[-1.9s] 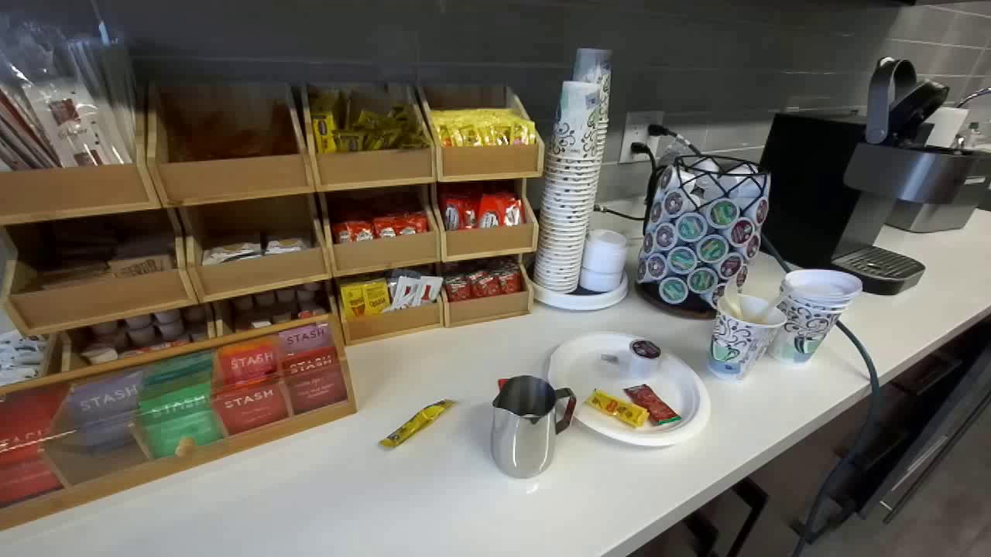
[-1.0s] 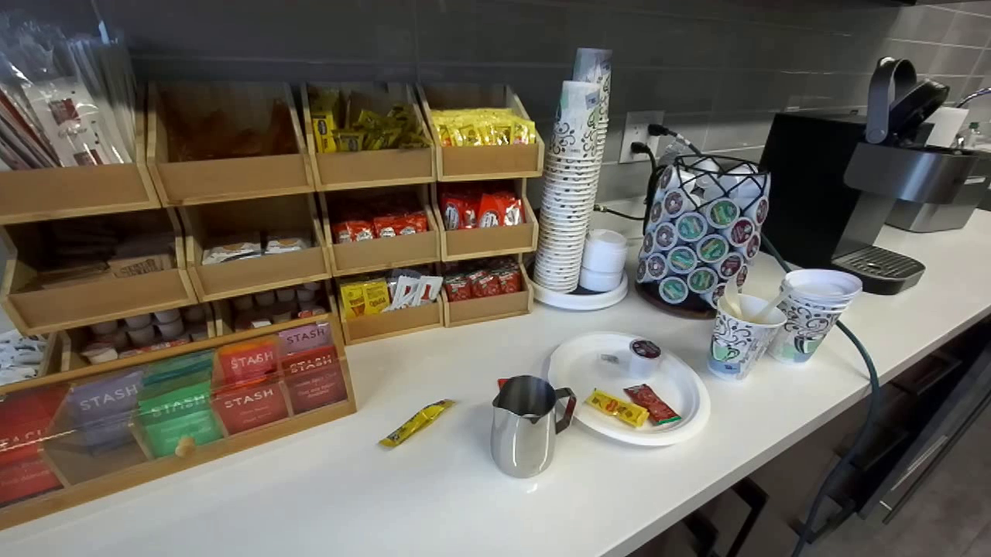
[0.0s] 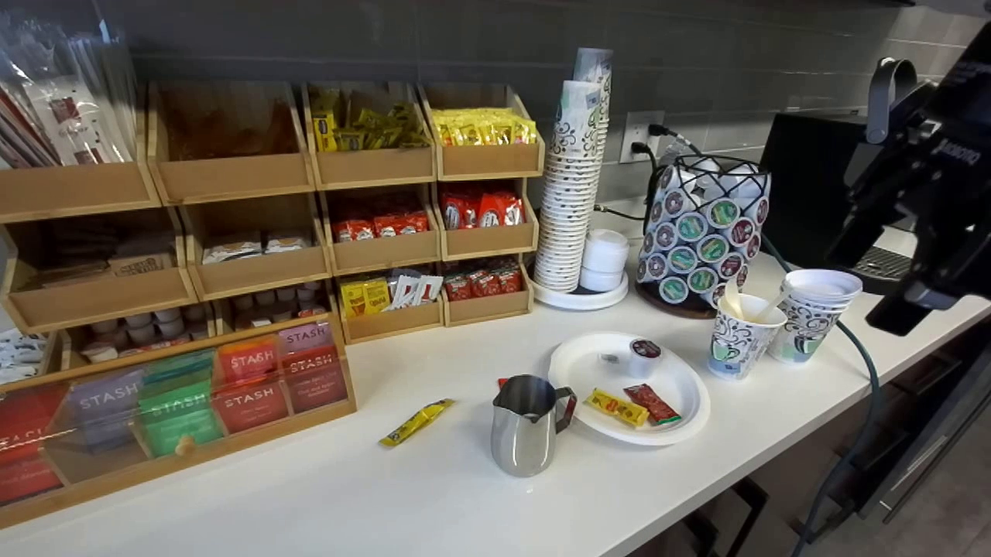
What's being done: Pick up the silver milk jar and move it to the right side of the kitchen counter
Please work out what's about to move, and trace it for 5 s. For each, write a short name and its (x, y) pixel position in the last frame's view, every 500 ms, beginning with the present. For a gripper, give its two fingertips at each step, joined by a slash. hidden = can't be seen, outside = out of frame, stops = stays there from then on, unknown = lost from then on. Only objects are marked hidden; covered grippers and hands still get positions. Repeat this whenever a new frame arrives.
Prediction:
gripper: (838, 263)/(882, 323) (810, 272)/(857, 333) (676, 359)/(739, 439) (552, 416)/(613, 480) (516, 378)/(580, 417) (545, 359)/(611, 389) (545, 355)/(598, 395) (542, 332)/(586, 376) (563, 363)/(593, 396) (559, 381)/(582, 407) (563, 396)/(571, 405)

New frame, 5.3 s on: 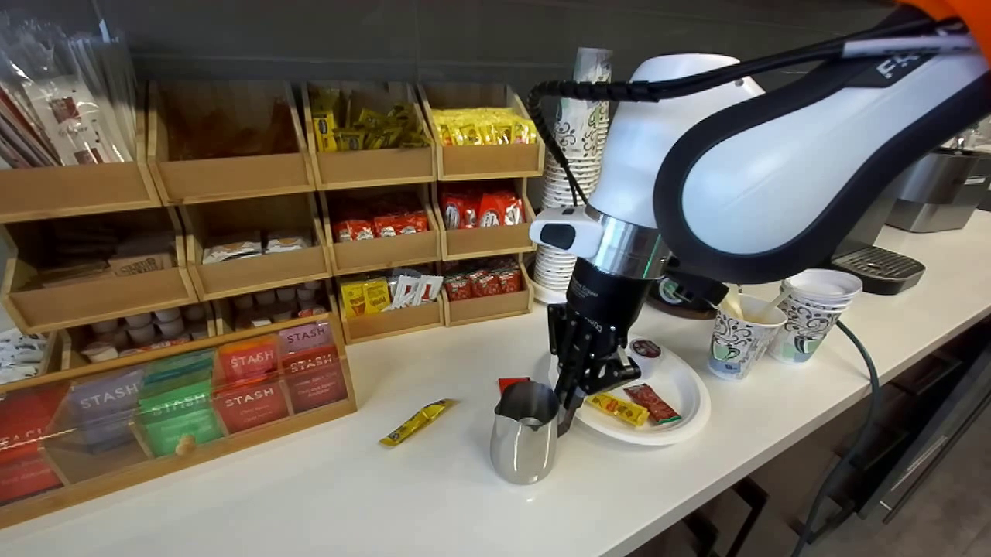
silver milk jar: (526, 432) (547, 359) (649, 286) (794, 258) (859, 253) (884, 234) (935, 212) (933, 236) (924, 248) (915, 271) (910, 289)
gripper: (563, 396)/(571, 405) (578, 324)/(583, 332) (668, 257)/(676, 263) (868, 229)/(880, 234) (938, 227)/(949, 233) (936, 212)/(938, 217) outside (985, 233)/(978, 235) (959, 237)/(950, 238) (953, 277)/(941, 277) (939, 291)/(927, 290)

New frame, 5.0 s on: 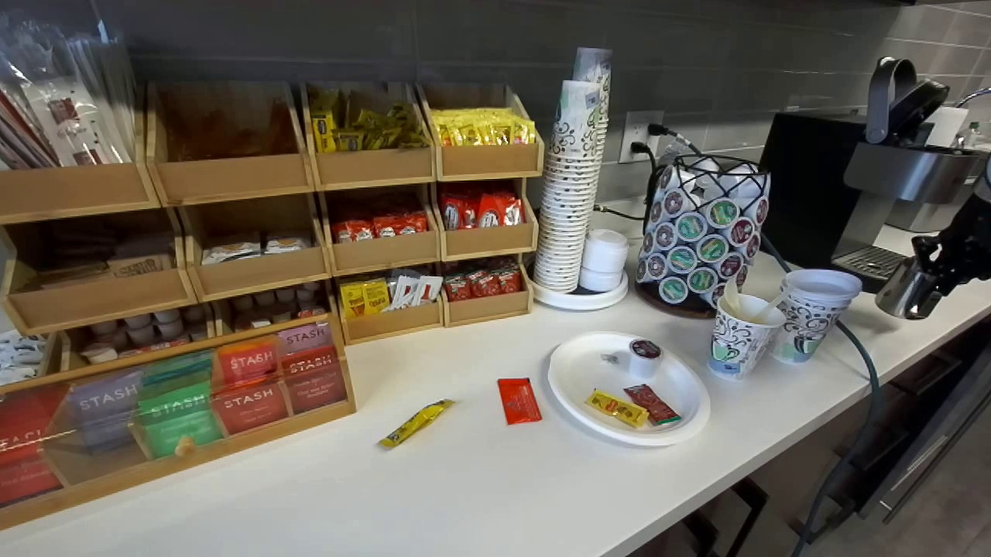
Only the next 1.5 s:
gripper: (939, 291)/(927, 290) (941, 297)/(929, 295) (938, 307)/(922, 304) (976, 252)/(922, 245)

